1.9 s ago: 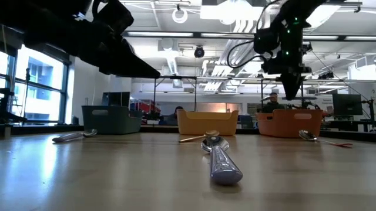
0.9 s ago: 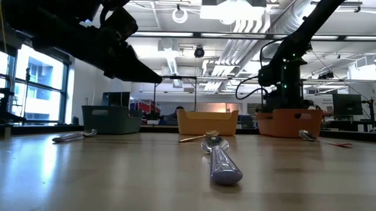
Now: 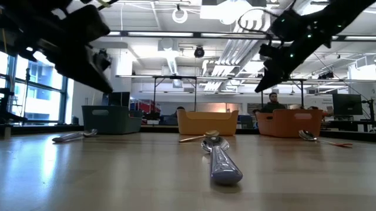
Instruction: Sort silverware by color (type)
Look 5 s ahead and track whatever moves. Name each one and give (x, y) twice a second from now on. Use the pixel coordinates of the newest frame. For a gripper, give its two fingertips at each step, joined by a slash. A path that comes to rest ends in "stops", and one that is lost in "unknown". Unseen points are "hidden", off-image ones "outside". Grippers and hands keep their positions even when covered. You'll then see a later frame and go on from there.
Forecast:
gold spoon: hidden hidden hidden hidden hidden (73, 59) (127, 60) (181, 74) (200, 96) hidden hidden
robot's left gripper: (109, 91)/(109, 91) (20, 85)/(20, 85) outside outside outside outside (140, 61)/(140, 61) (191, 70)/(191, 70) (200, 97)/(200, 97) (200, 113)/(200, 113) (200, 117)/(200, 117)
robot's right gripper: (256, 92)/(256, 92) (249, 67)/(249, 67) (248, 66)/(248, 66) (249, 67)/(249, 67) (247, 65)/(247, 65) (248, 65)/(248, 65) (248, 67)/(248, 67) (249, 68)/(249, 68) (248, 72)/(248, 72) stops

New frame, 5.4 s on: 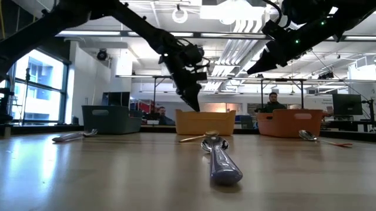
gray-handled spoon: (75, 136) (75, 136) (75, 136) (75, 136) (75, 136) (75, 136) (68, 136) (67, 136) (78, 138) (87, 139) (86, 139)
robot's left gripper: (197, 109)/(198, 110) (213, 99)/(213, 99) (199, 89)/(199, 89) (159, 75)/(159, 75) (120, 106)/(120, 106) (73, 123)/(77, 123) (75, 136)/(81, 137) (76, 140)/(76, 140) (136, 96)/(136, 96) (107, 127)/(105, 126) (101, 152)/(100, 152)
robot's right gripper: (248, 73)/(248, 73) (247, 76)/(247, 76) (248, 79)/(248, 79) (231, 75)/(231, 75) (239, 78)/(239, 78) (243, 76)/(243, 76) (244, 79)/(244, 79) (244, 80)/(244, 80) (243, 95)/(244, 95) (222, 105)/(225, 103) (217, 101)/(220, 100)

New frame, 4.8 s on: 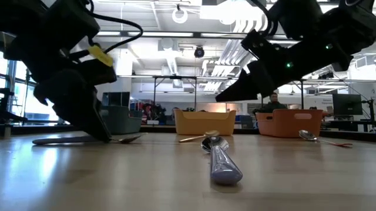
gray-handled spoon: (87, 139) (84, 139) (141, 101) (149, 90) (149, 94) (191, 87) (243, 91) (276, 105) hidden hidden hidden
robot's left gripper: (103, 149)/(100, 150) (106, 139)/(106, 139) (153, 93)/(153, 93) (161, 82)/(161, 82) (161, 82)/(161, 82) (156, 76)/(157, 75) (146, 86)/(146, 86) (146, 85)/(146, 85) (144, 90)/(143, 90) (140, 97)/(139, 97) (109, 110)/(108, 110)
robot's right gripper: (217, 99)/(219, 98) (217, 99)/(219, 98) (201, 76)/(205, 79) (183, 70)/(185, 71) (163, 80)/(164, 80) (195, 80)/(196, 80) (261, 71)/(262, 70) (274, 101)/(275, 101) (278, 110)/(281, 107) (276, 96)/(279, 94) (264, 82)/(264, 82)

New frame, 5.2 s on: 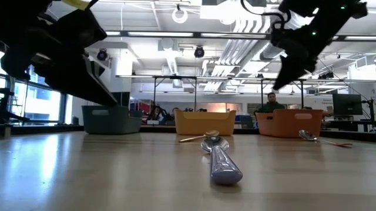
red-handled spoon: (322, 140) (322, 140) (323, 140) (324, 140) (278, 104) (231, 67) (185, 30) (178, 29) (172, 28) (167, 33) (146, 62)
robot's left gripper: (113, 104)/(113, 104) (118, 101)/(118, 101) (116, 99)/(116, 99) (130, 81)/(130, 81) (155, 45)/(155, 44) (161, 44)/(163, 42) (170, 42)/(173, 38) (174, 37)/(175, 32) (178, 24)/(178, 22) (179, 32)/(179, 32) (146, 69)/(146, 69)
robot's right gripper: (275, 89)/(275, 89) (315, 113)/(321, 112) (311, 144)/(318, 143) (307, 142)/(307, 142) (233, 77)/(233, 77) (204, 35)/(204, 35) (182, 28)/(182, 28) (170, 24)/(170, 24) (165, 11)/(165, 11) (166, 14)/(167, 16) (198, 27)/(199, 27)

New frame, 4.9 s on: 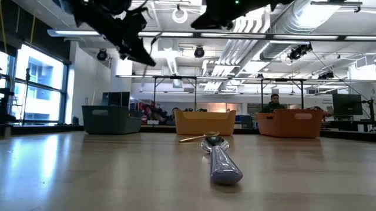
red-handled spoon: (150, 55) (129, 92) (123, 108) (123, 115) (126, 117) (126, 118) (126, 118) (126, 118) (126, 118) (125, 113) (125, 108)
robot's left gripper: (154, 65)/(155, 65) (129, 98)/(129, 98) (119, 121)/(120, 121) (128, 117)/(132, 117) (129, 110)/(132, 110) (129, 119)/(130, 120) (129, 127)/(129, 127) (127, 111)/(127, 111) (133, 119)/(133, 121) (133, 122)/(133, 123) (128, 119)/(128, 119)
robot's right gripper: (191, 25)/(194, 26) (219, 32)/(219, 32) (231, 40)/(231, 40) (229, 76)/(229, 75) (214, 92)/(213, 91) (206, 83)/(206, 82) stops

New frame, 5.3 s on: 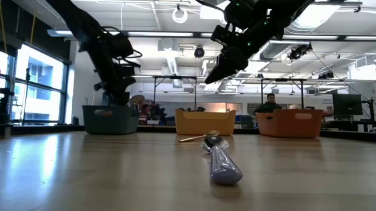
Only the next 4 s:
gold spoon: (200, 137) (200, 137) (200, 137) (200, 137) (203, 123) (207, 109) (206, 105) (206, 116) hidden
robot's left gripper: (124, 108)/(124, 108) (114, 117)/(115, 117) (125, 106)/(128, 105) (134, 90)/(136, 89) stops
robot's right gripper: (206, 83)/(206, 82) (208, 84)/(207, 84) (208, 114)/(205, 112) (205, 132)/(200, 130) (207, 139)/(206, 139) (208, 100)/(208, 100) (213, 108)/(213, 108) (213, 119)/(213, 119) (215, 106)/(216, 106)

